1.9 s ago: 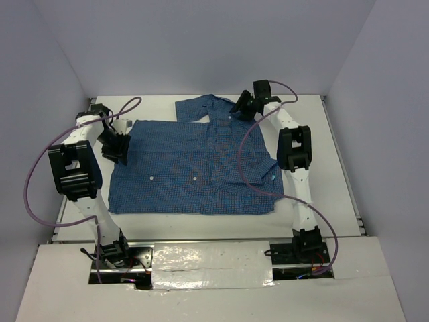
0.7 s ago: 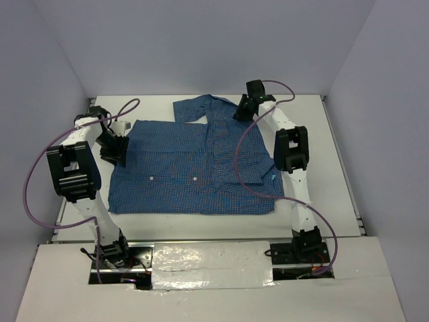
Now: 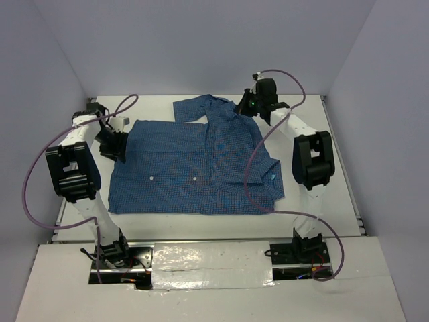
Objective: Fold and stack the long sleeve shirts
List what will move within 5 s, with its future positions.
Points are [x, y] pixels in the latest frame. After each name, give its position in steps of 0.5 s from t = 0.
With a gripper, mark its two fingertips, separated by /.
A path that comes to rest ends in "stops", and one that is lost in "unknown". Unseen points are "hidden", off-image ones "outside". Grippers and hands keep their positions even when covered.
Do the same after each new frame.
robot's left gripper: [117, 160]/[125, 161] [157, 141]/[164, 148] [207, 165]/[209, 176] [227, 165]/[230, 176] [231, 177]/[232, 179] [228, 184]/[228, 184] [217, 191]/[217, 191] [192, 171]/[192, 171] [172, 164]/[172, 164] [167, 164]/[168, 165] [134, 170]/[138, 172]
robot's right gripper: [234, 110]/[234, 110] [234, 161]/[234, 161] [239, 194]/[244, 193] [241, 190]/[252, 191] [240, 188]/[247, 189] [242, 192]/[244, 192] [237, 213]/[243, 212] [257, 158]/[257, 158] [228, 192]/[228, 192] [222, 193]/[226, 192] [235, 207]/[245, 210]

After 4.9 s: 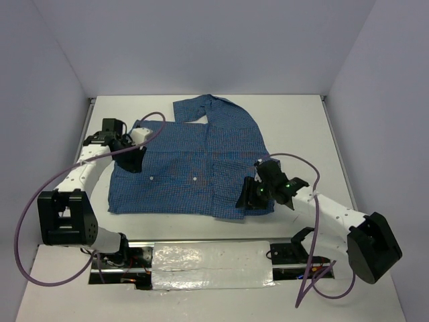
blue checked long sleeve shirt: [199, 166] [199, 166] [199, 166] [199, 166] [199, 166] [199, 166] [199, 169] [198, 176] stops
robot's left gripper: [137, 168]/[141, 170] [118, 183]/[123, 185] [118, 184]/[123, 186] [117, 185]/[122, 186] [116, 187]/[121, 189] [104, 195]/[123, 198] [121, 201]/[121, 201] [114, 216]/[120, 218] [107, 126]/[122, 131] [159, 119]/[175, 120] [169, 116]/[183, 115]
robot's right gripper: [236, 205]/[245, 208] [239, 207]/[239, 207] [241, 203]/[245, 204] [239, 196]/[246, 199] [247, 193]/[248, 193] [257, 183]/[275, 194] [259, 201]/[261, 203] [265, 206]/[273, 213] [266, 145]/[287, 155] [251, 145]/[270, 152] [253, 153]/[272, 160]

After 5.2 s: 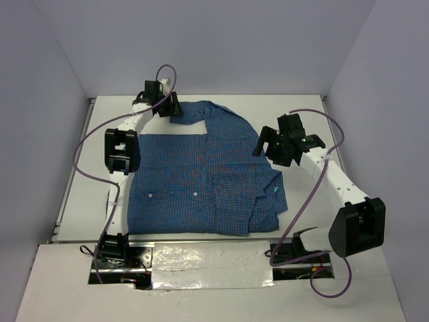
robot's left gripper: [174, 115]/[182, 113] [183, 99]/[183, 99] [227, 146]/[227, 146] [227, 173]/[227, 173] [230, 168]/[230, 168] [230, 165]/[230, 165] [211, 131]/[217, 150] [121, 126]/[138, 125] [124, 136]/[139, 136] [138, 137]/[138, 137] [131, 135]/[131, 135]
robot's right gripper: [254, 154]/[273, 161] [258, 152]/[278, 159] [273, 146]/[295, 152] [260, 161]/[277, 163] [239, 176]/[249, 164] [236, 167]/[236, 166] [239, 164]/[239, 164] [239, 164]/[239, 164] [239, 165]/[239, 165] [243, 161]/[243, 161] [261, 158]/[261, 158]

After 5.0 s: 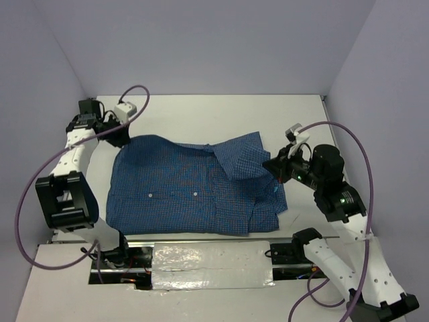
blue checked long sleeve shirt: [195, 187] [197, 196] stops
robot's left gripper: [130, 141]/[130, 141] [122, 164]/[122, 164] [123, 185]/[123, 185] [103, 157]/[114, 175] [188, 129]/[195, 146] [182, 132]/[192, 147] [177, 133]/[187, 148] [171, 134]/[182, 150] [187, 151]/[197, 165] [170, 156]/[182, 169] [163, 153]/[176, 166]
robot's right gripper: [264, 162]/[264, 162] [277, 171]/[277, 171] [263, 190]/[263, 190] [252, 169]/[252, 169] [244, 151]/[244, 151] [234, 165]/[234, 164] [234, 205]/[235, 198] [234, 190]/[244, 168] [252, 174]/[266, 179] [251, 186]/[261, 190] [256, 184]/[256, 184]

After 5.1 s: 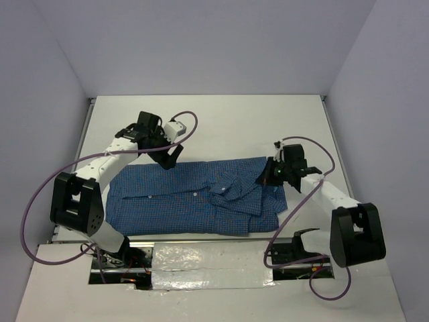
robot's left gripper: [162, 153]/[175, 165] [161, 151]/[174, 164] [133, 147]/[150, 156] [118, 151]/[137, 157] [117, 151]/[136, 157] [115, 152]/[134, 158] [116, 152]/[134, 158] [106, 157]/[126, 162] [100, 166]/[120, 168] [115, 171]/[122, 171] [121, 174]/[121, 174]
robot's right gripper: [257, 181]/[257, 181] [253, 168]/[263, 170] [238, 188]/[247, 195] [235, 189]/[241, 199] [232, 188]/[235, 192] [236, 187]/[236, 187] [247, 203]/[249, 205] [254, 180]/[271, 193] [265, 171]/[281, 180] [271, 195]/[287, 208] [271, 212]/[272, 213]

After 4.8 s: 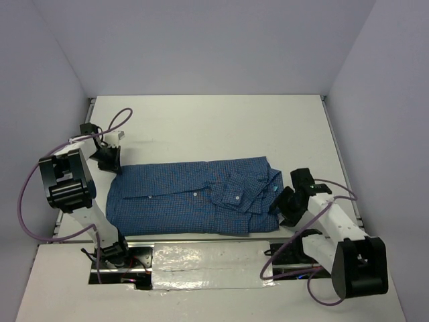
blue checked long sleeve shirt: [196, 198] [195, 188] [194, 167] [194, 166] [195, 163] [207, 163] [212, 163] [212, 163] [213, 163] [214, 162] [216, 143]
robot's left gripper: [121, 173]/[121, 173] [121, 178]/[121, 178] [128, 189]/[134, 194] [119, 158]/[129, 165] [134, 179]/[142, 183] [167, 211]/[169, 217] [166, 186]/[167, 197] [169, 198]/[159, 210] [181, 203]/[171, 213] [182, 216]/[182, 216] [184, 164]/[184, 164]
robot's right gripper: [269, 212]/[280, 223] [271, 192]/[271, 192] [254, 124]/[258, 126] [271, 111]/[282, 120] [249, 132]/[254, 137] [241, 107]/[248, 116] [268, 109]/[284, 121] [240, 196]/[256, 202] [231, 216]/[245, 221] [240, 223]/[240, 223] [244, 163]/[244, 163]

